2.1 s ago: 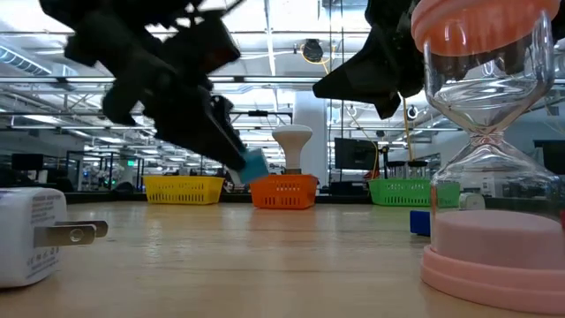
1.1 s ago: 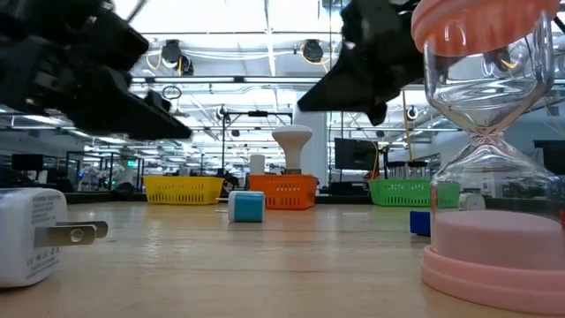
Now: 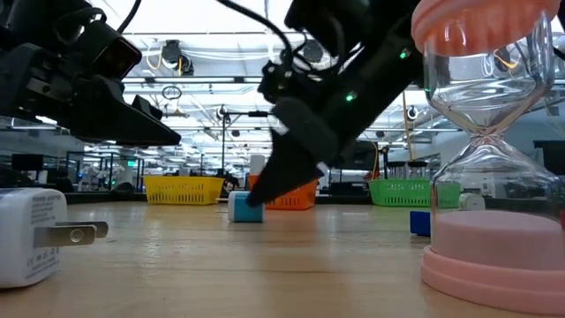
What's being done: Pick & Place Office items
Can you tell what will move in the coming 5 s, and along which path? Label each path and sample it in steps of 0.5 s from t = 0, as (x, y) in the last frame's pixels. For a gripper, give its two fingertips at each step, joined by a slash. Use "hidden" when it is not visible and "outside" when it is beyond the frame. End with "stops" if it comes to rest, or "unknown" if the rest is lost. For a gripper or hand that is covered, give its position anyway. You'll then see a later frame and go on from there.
teal and white charger: (245, 207) (244, 194) (242, 175) (237, 133) (236, 124) (234, 122) (231, 140) (235, 169) (243, 198) stops
robot's left gripper: (176, 137)/(167, 134) (178, 140)/(169, 137) (196, 112)/(191, 102) (205, 127)/(201, 100) (230, 138)/(234, 100) (251, 138)/(252, 113) (234, 148)/(235, 137) (238, 188)/(236, 188) (242, 205)/(239, 206) (223, 168)/(216, 168) (205, 138)/(201, 136)
robot's right gripper: (251, 200)/(263, 197) (242, 209)/(249, 207) (240, 177)/(249, 173) (236, 142)/(248, 137) (235, 130)/(246, 125) (238, 131)/(250, 125) (238, 136)/(259, 127) (262, 152)/(266, 148) (264, 152)/(265, 151) (264, 149)/(264, 149) (259, 138)/(259, 138)

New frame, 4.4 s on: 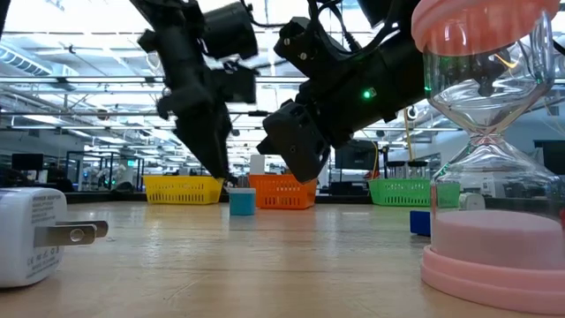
teal and white charger: (242, 201) (242, 201) (242, 201) (242, 201) (242, 201) (242, 199) (248, 171) (266, 143) (275, 172) hidden hidden
robot's left gripper: (229, 182)/(222, 182) (208, 143)/(204, 142) (186, 122)/(182, 120) stops
robot's right gripper: (264, 150)/(264, 149) (263, 149)/(263, 149) (271, 124)/(271, 124) (266, 140)/(275, 144) (245, 173)/(261, 176) (243, 195)/(259, 196) (239, 187)/(249, 188) (265, 150)/(275, 153) (269, 169)/(279, 171) (266, 190)/(277, 191) (265, 171)/(278, 173)

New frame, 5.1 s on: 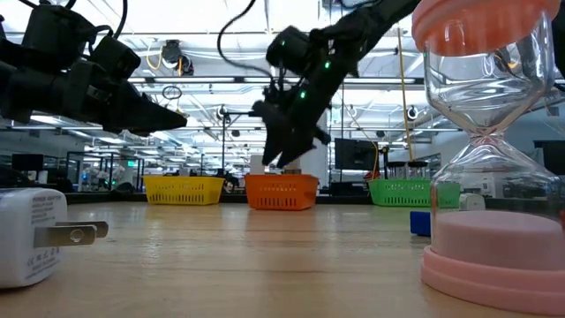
blue rectangular box: (445, 224) (445, 224) (445, 224) (445, 224) (445, 224) (445, 224) (445, 224) (437, 225) (394, 208) (285, 156) (210, 198)
robot's left gripper: (186, 120)/(182, 118) (186, 120)/(182, 118) (187, 117)/(183, 114) (182, 112)/(177, 107) (174, 106)/(172, 104) (171, 104)/(171, 104) (171, 106)/(171, 106) (170, 110)/(169, 110) (170, 112)/(170, 112) (179, 121)/(178, 121) (177, 129)/(177, 129)
robot's right gripper: (267, 160)/(279, 163) (268, 128)/(269, 128) (336, 123)/(336, 123) (372, 127)/(372, 127) (398, 114)/(396, 120) (461, 195)/(432, 199) (470, 206)/(441, 210) (466, 237)/(436, 235) (446, 218)/(425, 219) (287, 158)/(293, 161) (211, 197)/(220, 197)

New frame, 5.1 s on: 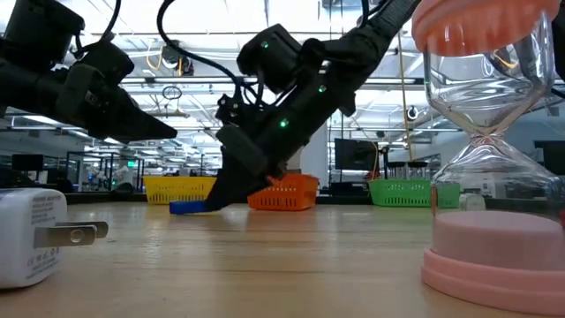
blue rectangular box: (195, 207) (193, 209) (193, 209) (193, 209) (195, 192) (187, 158) (187, 163) hidden hidden hidden hidden
robot's left gripper: (176, 132)/(176, 132) (175, 133)/(175, 132) (189, 151)/(187, 150) (203, 187)/(196, 190) (213, 213)/(205, 218) (201, 145)/(207, 144) (193, 166)/(203, 164) (189, 180)/(203, 179) (193, 162)/(200, 162) (199, 126)/(199, 125) (189, 121)/(187, 119)
robot's right gripper: (211, 201)/(221, 200) (227, 146)/(238, 147) (292, 108)/(292, 109) (310, 99)/(310, 99) (309, 97)/(309, 97) (309, 97)/(309, 97) (309, 95)/(309, 96) (309, 95)/(309, 96) (309, 86)/(309, 87) (317, 115)/(317, 115) (360, 101)/(360, 101)

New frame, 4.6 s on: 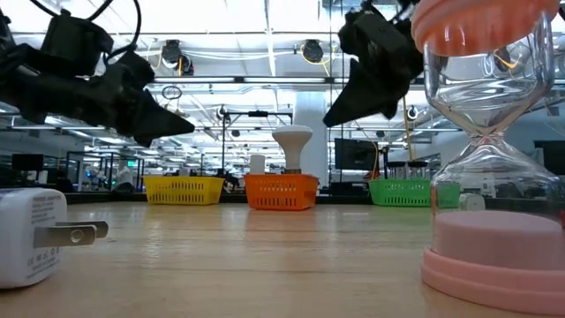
pink hourglass: (492, 152) (492, 152) (492, 152) (492, 152) (490, 152) (482, 151) (451, 118) (387, 37) (405, 132) (430, 172) (435, 182)
robot's left gripper: (195, 127)/(195, 126) (188, 121)/(186, 119) stops
robot's right gripper: (325, 121)/(325, 121) (374, 95)/(375, 95) outside/(484, 29) outside outside/(416, 58) (506, 19)/(412, 97) (473, 66)/(407, 109) outside/(372, 21) (396, 109)/(405, 110) (428, 158)/(439, 158) (420, 158)/(438, 160)

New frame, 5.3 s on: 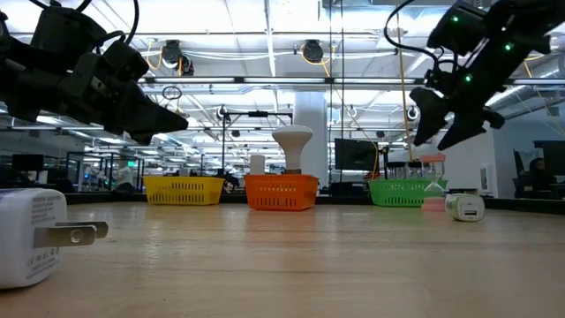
pink hourglass: (433, 182) (433, 182) (429, 173) (416, 150) (414, 159) (419, 169) (419, 179) (416, 181) stops
robot's left gripper: (187, 122)/(185, 121) (187, 122)/(186, 121) (187, 123)/(185, 121) (187, 123)/(186, 121) (187, 123)/(186, 121) (186, 124)/(185, 123) (186, 124)/(185, 123) (186, 124)/(185, 123) (188, 118)/(187, 117) (173, 114)/(171, 113) (164, 136)/(161, 135)
robot's right gripper: (416, 140)/(438, 143) (415, 160)/(439, 162) (423, 168)/(438, 168) (407, 134)/(422, 136) (407, 148)/(421, 147) (409, 156)/(424, 154) (407, 161)/(425, 159) (407, 145)/(426, 143) (406, 107)/(412, 107) (375, 109)/(375, 110) (446, 141)/(446, 141)

